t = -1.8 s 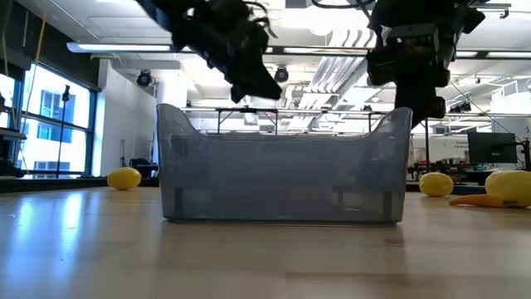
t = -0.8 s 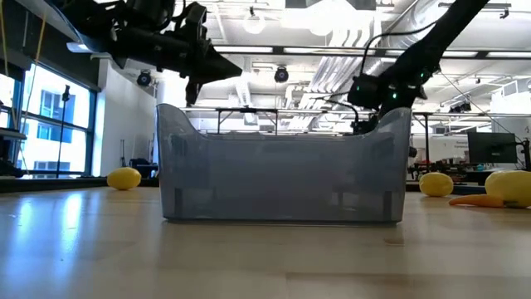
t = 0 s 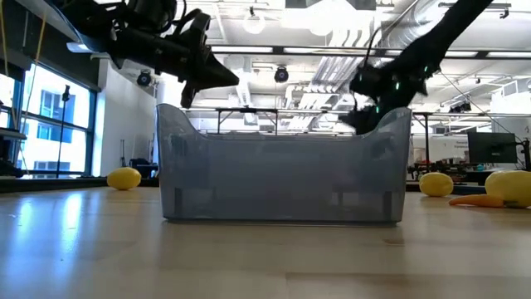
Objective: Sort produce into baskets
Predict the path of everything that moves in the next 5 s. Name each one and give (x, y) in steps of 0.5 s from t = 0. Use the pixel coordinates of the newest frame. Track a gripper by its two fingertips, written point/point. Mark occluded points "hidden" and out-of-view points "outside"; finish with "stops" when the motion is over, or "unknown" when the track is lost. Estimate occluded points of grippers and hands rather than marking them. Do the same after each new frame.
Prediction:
orange carrot: (482, 201) (482, 201) (482, 201) (482, 201) (482, 201) (482, 201) (482, 201) (482, 201) (411, 153) (339, 105) hidden
robot's left gripper: (239, 82)/(239, 82) (234, 90)/(234, 90) (233, 90)/(233, 90) (230, 100)/(230, 100) (225, 90)/(225, 90) (204, 67)/(204, 67) (204, 60)/(204, 60) (207, 65)/(207, 65) (206, 76)/(206, 76) stops
robot's right gripper: (351, 167)/(352, 167) (325, 122)/(325, 122) (295, 140)/(295, 141) (286, 147)/(288, 149) (285, 118)/(289, 124) (344, 103)/(344, 103) (440, 170)/(441, 171) (461, 191)/(462, 193) (460, 199)/(460, 199) (339, 103)/(339, 103) (275, 140)/(275, 140)

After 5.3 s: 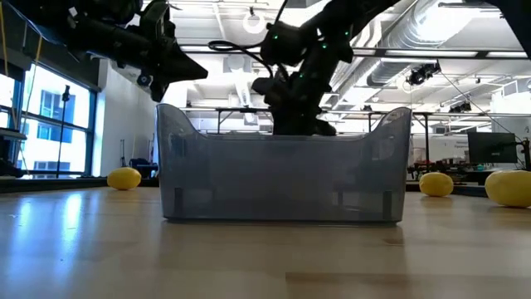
robot's left gripper: (208, 75)/(208, 75) (208, 75)/(208, 75) (207, 78)/(207, 78) (207, 78)/(207, 78) (207, 78)/(207, 78) (207, 78)/(207, 78) (206, 80)/(206, 80) (205, 81)/(205, 81) (204, 83)/(204, 83) (197, 88)/(197, 88) (178, 57)/(178, 57)
robot's right gripper: (275, 154)/(281, 156) (315, 67)/(323, 81) (490, 13)/(473, 40) outside outside outside outside (346, 75)/(346, 75) (260, 130)/(260, 130) (256, 155)/(260, 158) (264, 127)/(265, 128)

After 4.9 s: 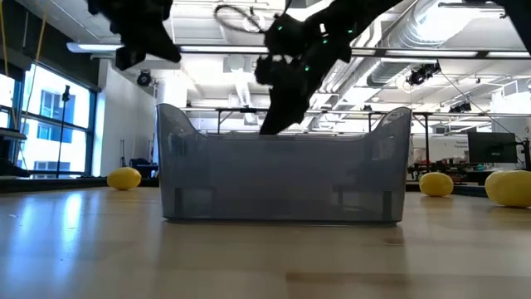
orange carrot: hidden hidden hidden hidden hidden (2, 208) (2, 205) (4, 204) (16, 173) (105, 128) (222, 112)
robot's left gripper: (179, 61)/(179, 61) (148, 70)/(148, 70) (74, 83)/(77, 78) outside outside outside (2, 176)/(9, 178) outside outside (135, 117)/(136, 116) (249, 120)/(250, 120)
robot's right gripper: (264, 137)/(265, 139) (304, 103)/(304, 103) (321, 99)/(321, 99) stops

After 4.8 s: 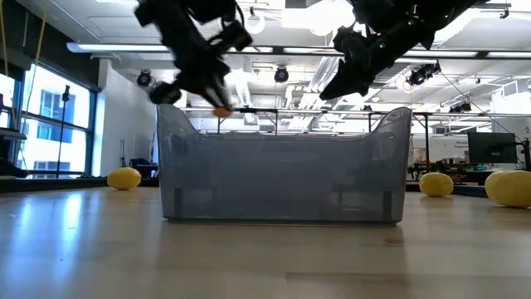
yellow lemon: (436, 184) (436, 184) (436, 184) (436, 184) (426, 184) (418, 182) (387, 154) (359, 110) (339, 99) (326, 136) (330, 165)
robot's left gripper: (226, 113)/(226, 113) (255, 139)/(256, 138) (254, 137)/(264, 127) (236, 94)/(241, 85) (210, 91)/(214, 83) (200, 98)/(203, 90) (199, 98)/(202, 91) (197, 100)/(200, 93) (199, 100)/(202, 94) (198, 102)/(201, 96) (192, 107)/(196, 101)
robot's right gripper: (321, 99)/(321, 99) (322, 101)/(322, 101) (360, 133)/(367, 136) (402, 154)/(438, 158) (407, 179)/(441, 180) (403, 192)/(432, 193) (388, 164)/(406, 167) (338, 94)/(356, 108) (323, 114)/(347, 128) (309, 157)/(341, 163) (313, 164)/(356, 170)

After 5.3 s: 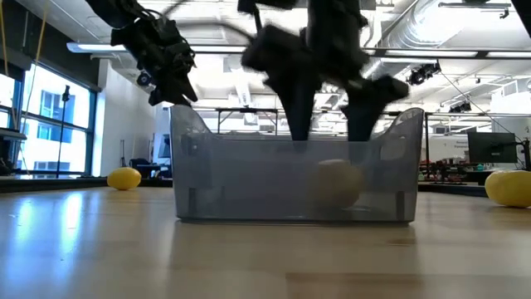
robot's right gripper: (304, 150)/(353, 160) (363, 36)/(375, 47) outside outside outside outside outside outside outside outside (450, 105)/(487, 115)

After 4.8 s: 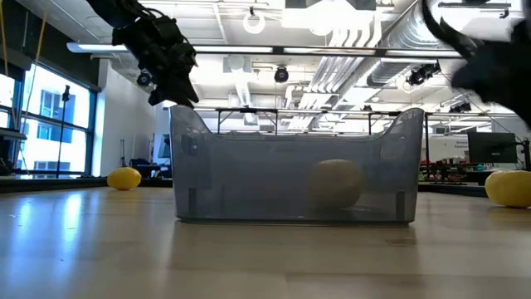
round orange fruit: hidden (355, 53) (350, 88) (345, 122) (342, 151) (339, 176) (339, 181) stops
yellow lemon: (124, 179) (124, 179) (124, 179) (124, 179) (124, 179) (124, 179) (124, 179) (124, 179) (124, 179) (125, 171) (129, 153)
robot's left gripper: (193, 108)/(197, 102) (189, 108)/(191, 105) (192, 105)/(194, 103) (192, 105)/(194, 103) (189, 107)/(191, 105) (171, 120)/(175, 116) (146, 129)/(140, 126) (155, 150)/(148, 150) (133, 165)/(120, 170) (121, 179)/(108, 183) (121, 156)/(116, 156)
robot's right gripper: outside (325, 72)/(351, 84) (305, 119)/(310, 129) (311, 133)/(313, 145) (300, 144)/(305, 162) (323, 59)/(320, 82) (330, 82)/(329, 86) (353, 85)/(353, 86) (366, 82)/(366, 84) (362, 83)/(361, 85) (365, 62)/(365, 62)

